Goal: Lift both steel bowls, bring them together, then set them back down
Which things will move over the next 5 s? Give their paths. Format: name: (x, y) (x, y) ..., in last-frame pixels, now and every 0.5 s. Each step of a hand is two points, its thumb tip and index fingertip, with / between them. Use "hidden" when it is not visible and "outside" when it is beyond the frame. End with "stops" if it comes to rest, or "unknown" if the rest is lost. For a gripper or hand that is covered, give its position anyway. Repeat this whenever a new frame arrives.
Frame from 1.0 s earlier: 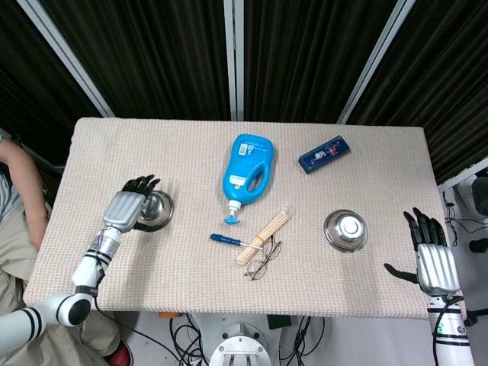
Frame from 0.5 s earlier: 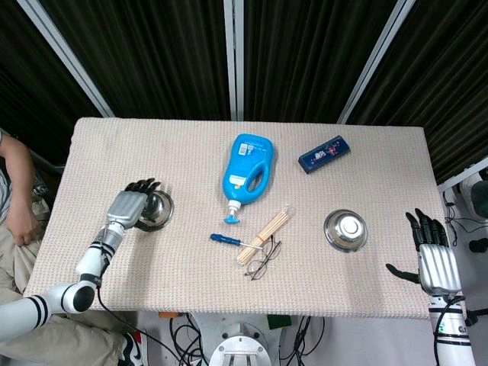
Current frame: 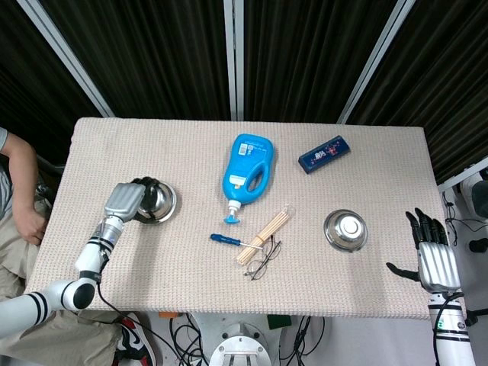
steel bowl: (156, 202) (136, 182) (140, 188) (141, 189) (142, 190) (142, 190) (172, 184) (218, 183) (240, 182) (241, 180) (244, 179)
steel bowl: (345, 230) (345, 230) (345, 230) (345, 230) (345, 230) (348, 225) (332, 192) (285, 183) (260, 176) stops
left robot hand: (153, 220)/(156, 182) (140, 206)/(128, 163) (143, 211)/(133, 169) (144, 211)/(135, 169) (145, 212)/(136, 169) (146, 212)/(136, 169) (173, 208)/(165, 162) (219, 209)/(213, 159) (242, 211)/(236, 158) (243, 208)/(237, 155) (247, 207)/(242, 153)
right robot hand: (387, 264)/(406, 212) (367, 255)/(371, 203) (352, 240)/(345, 198) (347, 248)/(340, 206) (345, 246)/(336, 208) (348, 242)/(346, 204) (326, 211)/(335, 172) (288, 202)/(291, 162) (267, 195)/(262, 155) (266, 191)/(259, 152) (265, 193)/(257, 153)
human hand: (45, 233)/(40, 242) (14, 251)/(7, 262) (40, 247)/(34, 258) (41, 248)/(37, 259) stops

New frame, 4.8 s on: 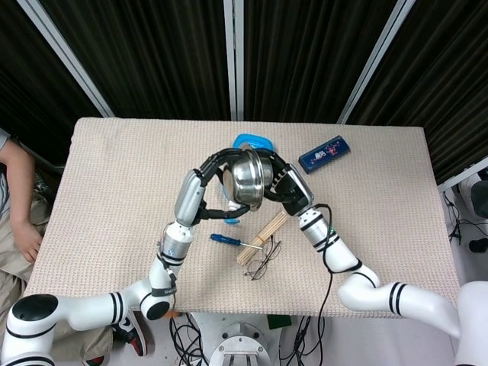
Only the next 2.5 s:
steel bowl: (244, 179) (245, 178) (203, 185) (168, 201) (155, 214) (156, 207)
steel bowl: (258, 173) (261, 174) (307, 184) (345, 207) (358, 231) (353, 227)
left robot hand: (248, 207)/(242, 153) (247, 206)/(243, 153) (202, 209)/(201, 163) (163, 221)/(170, 179) (146, 234)/(158, 190) (145, 233)/(152, 182)
right robot hand: (265, 193)/(256, 153) (265, 193)/(258, 154) (306, 203)/(308, 163) (343, 227)/(348, 186) (363, 252)/(370, 206) (367, 249)/(381, 198)

